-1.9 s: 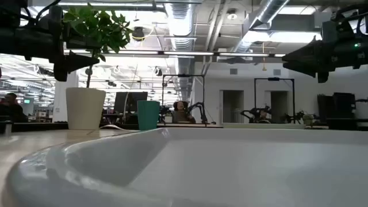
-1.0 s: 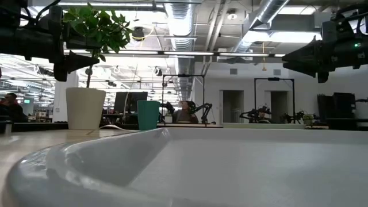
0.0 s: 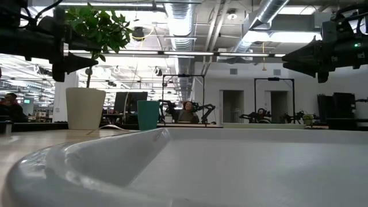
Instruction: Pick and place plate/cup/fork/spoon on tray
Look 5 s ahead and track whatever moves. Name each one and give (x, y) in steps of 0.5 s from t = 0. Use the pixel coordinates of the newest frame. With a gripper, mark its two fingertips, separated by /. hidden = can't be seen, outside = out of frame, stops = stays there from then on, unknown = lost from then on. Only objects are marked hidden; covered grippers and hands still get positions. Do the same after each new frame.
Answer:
pale green plate: (263, 126) (263, 126) (263, 126) (263, 126) (263, 126) (263, 126) (263, 126) (262, 126) (255, 122) (281, 120) (324, 118)
robot's left gripper: (98, 62)/(101, 50) (99, 62)/(101, 45) (98, 60)/(98, 42) (94, 36)/(90, 18) (95, 30)/(92, 11) (96, 36)/(95, 19) (97, 40)/(96, 22) (95, 44)/(96, 27) (95, 45)/(96, 28) (95, 49)/(96, 32) (92, 53)/(94, 36)
robot's right gripper: (281, 61)/(283, 67) (282, 54)/(283, 66) (282, 59)/(284, 73) (288, 2)/(287, 16) (276, 20)/(286, 24) (289, 77)/(301, 77) (300, 115)/(315, 118) (295, 127)/(308, 129) (297, 129)/(298, 129) (287, 84)/(287, 85) (363, 77)/(363, 77)

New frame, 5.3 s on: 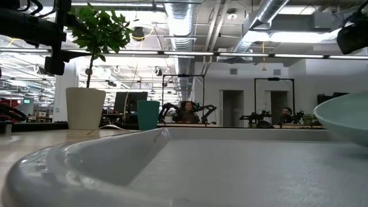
pale green plate: (349, 118) (355, 131) (357, 135) (356, 131) (354, 131) stops
robot's right gripper: outside outside outside outside outside outside outside outside (349, 93)/(349, 93) (350, 118)/(350, 118) (366, 119)/(366, 119)

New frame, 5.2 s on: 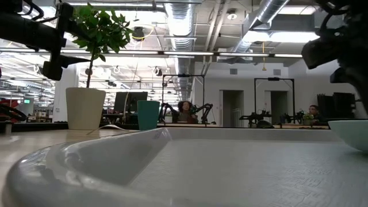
robot's right gripper: outside (359, 110)/(359, 110) (347, 120)/(346, 120) (359, 133)/(359, 133) (365, 129)/(365, 129) (289, 84)/(291, 87) (210, 73)/(220, 81) (168, 78)/(179, 84) (152, 91)/(163, 96) (152, 98)/(163, 102) (155, 99)/(164, 103)

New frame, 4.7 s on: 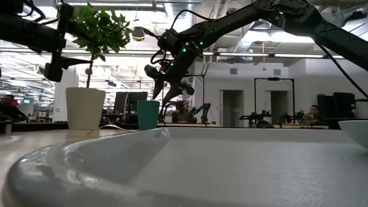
teal cup: (148, 115) (148, 115) (145, 113) (149, 107) (162, 89) (219, 18) (303, 48) (355, 73) (358, 91) (361, 105) (362, 105)
robot's left gripper: (93, 61)/(97, 45) (93, 62)/(97, 45) (93, 62)/(97, 46) (93, 62)/(97, 46) (93, 62)/(97, 45) (93, 63)/(97, 46) (92, 67)/(97, 51) (90, 71)/(95, 55) stops
robot's right gripper: (154, 98)/(164, 102) (155, 99)/(163, 103) (159, 104)/(161, 105) (159, 103)/(160, 103) (173, 79)/(174, 79) (228, 12)/(228, 12) (315, 25)/(315, 25) outside outside outside outside

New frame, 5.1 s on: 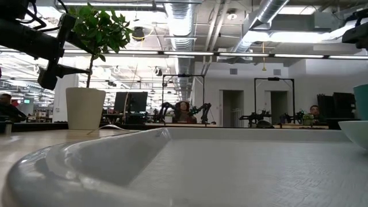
orange-handled fork: (120, 129) (120, 129) (120, 129) (120, 129) (120, 129) (120, 129) (120, 129) (120, 129) (125, 118) (133, 104) (135, 88)
robot's left gripper: (90, 71)/(95, 56) (89, 72)/(95, 57) (89, 72)/(95, 57) (90, 72)/(95, 57) (90, 72)/(95, 57) (90, 72)/(96, 57) (90, 75)/(97, 60) (90, 78)/(96, 62) (90, 78)/(96, 62) (89, 78)/(96, 62) (96, 65)/(101, 49)
robot's right gripper: outside outside (366, 46)/outside (272, 11)/(286, 25) (207, 36)/(216, 49) (166, 67)/(174, 75) (141, 92)/(146, 95) (139, 135)/(144, 134) (148, 139)/(150, 139) (144, 124)/(144, 124) (146, 82)/(146, 83)

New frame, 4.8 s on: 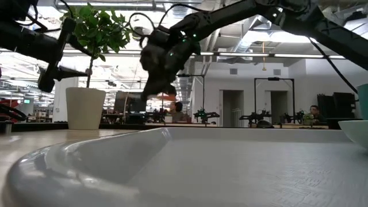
orange-handled fork: (137, 96) (133, 75) (130, 55) (128, 43) (128, 45) (127, 45) (128, 46) (126, 49) (126, 54) (128, 58) (129, 64)
robot's left gripper: (91, 74)/(97, 59) (102, 46)/(102, 28) (102, 49)/(102, 32) (102, 46)/(102, 30) (102, 44)/(102, 35) (102, 40)/(102, 38) (102, 40)/(102, 40) (102, 47)/(102, 41) (101, 54)/(102, 43) (98, 67)/(100, 56) (97, 68)/(100, 57)
robot's right gripper: (144, 98)/(144, 99) (141, 75)/(141, 75) (140, 48)/(140, 49) (133, 41)/(133, 42) (132, 43)/(132, 44) (131, 44)/(131, 45) (131, 45)/(131, 47) (131, 48)/(131, 50) (131, 53)/(131, 53) (132, 55)/(132, 55) (136, 64)/(136, 65)

